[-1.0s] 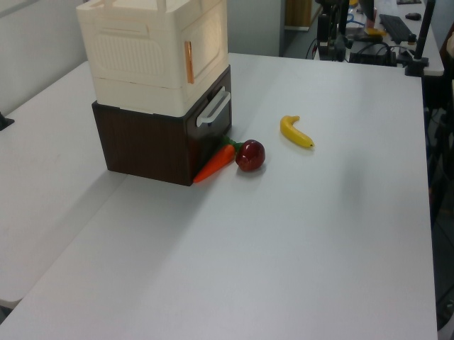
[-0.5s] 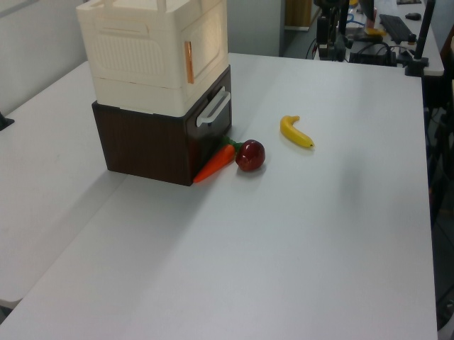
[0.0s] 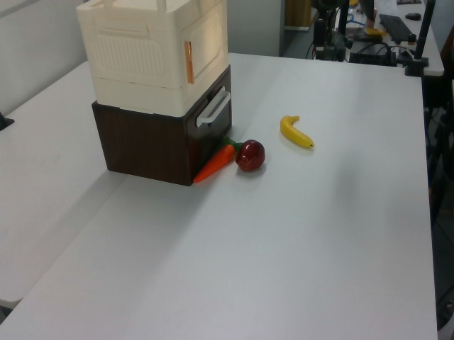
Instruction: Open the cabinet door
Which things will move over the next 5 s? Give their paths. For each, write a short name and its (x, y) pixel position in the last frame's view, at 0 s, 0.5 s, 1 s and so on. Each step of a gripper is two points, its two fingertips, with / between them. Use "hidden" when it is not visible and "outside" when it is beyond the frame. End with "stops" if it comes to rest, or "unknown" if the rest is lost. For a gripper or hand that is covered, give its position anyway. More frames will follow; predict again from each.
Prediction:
cream cabinet door with copper handle: (204, 45) (204, 45) (204, 45) (204, 45) (204, 45) (204, 45) (204, 45) (204, 45) (204, 45) (209, 45) (219, 46)
gripper: (328, 45)/(321, 60) (304, 39)/(297, 53) (265, 32)/(257, 46) (248, 26)/(239, 40) (231, 31)/(223, 46) (210, 52)/(198, 67) (199, 54)/(188, 66) (194, 58)/(188, 65) (191, 61)/(189, 63) (201, 62)/(198, 65) (226, 67)/(217, 75)

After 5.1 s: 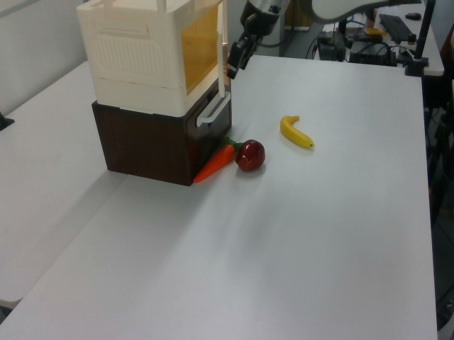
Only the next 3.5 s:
cream cabinet door with copper handle: (222, 46) (231, 46) (238, 45) (242, 45) (245, 44) (249, 43) (260, 38) (268, 33)
gripper: (236, 68)/(226, 76) (276, 54)/(263, 67) (273, 19)/(258, 29) (239, 12)/(223, 19) (223, 42)/(208, 51) (239, 67)/(224, 79) (278, 63)/(265, 78) (299, 63)/(287, 77)

